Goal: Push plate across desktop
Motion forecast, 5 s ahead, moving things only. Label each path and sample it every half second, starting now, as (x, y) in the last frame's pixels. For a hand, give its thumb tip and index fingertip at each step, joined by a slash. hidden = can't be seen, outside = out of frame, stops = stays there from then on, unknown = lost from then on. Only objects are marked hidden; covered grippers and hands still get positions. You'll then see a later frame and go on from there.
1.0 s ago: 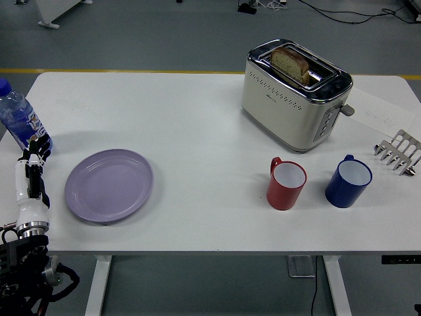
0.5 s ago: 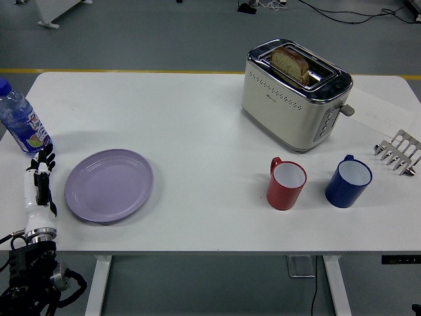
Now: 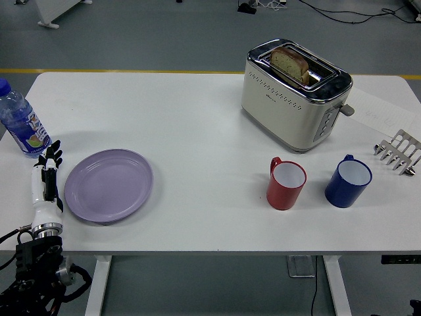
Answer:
purple plate: (109, 185) (111, 184) (115, 182) (123, 179) (130, 177) (139, 175) (148, 175) (161, 177) (176, 183) (189, 189) (199, 193)
left robot hand: (50, 148)/(58, 142) (57, 148)/(66, 141) (65, 146)/(75, 139) (75, 145)/(85, 138) (86, 145)/(97, 140) (98, 144)/(108, 139) (109, 145)/(121, 141) (124, 148)/(135, 143) (141, 153)/(153, 149) (155, 157)/(167, 153) (163, 157)/(175, 153)

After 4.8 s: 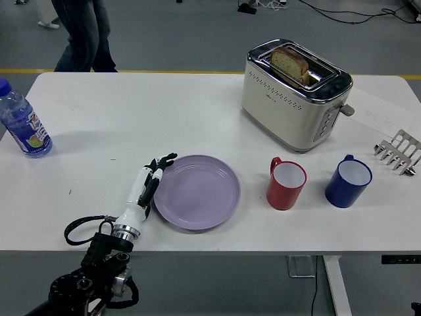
left robot hand: (164, 159)/(176, 155) (162, 154)/(175, 150) (137, 126)/(149, 120) (125, 103)/(145, 101) (104, 113)/(126, 111) (99, 124)/(121, 121) (94, 122)/(117, 118) (90, 113)/(113, 109) (80, 113)/(103, 109) (71, 109)/(95, 104) (62, 116)/(84, 109)

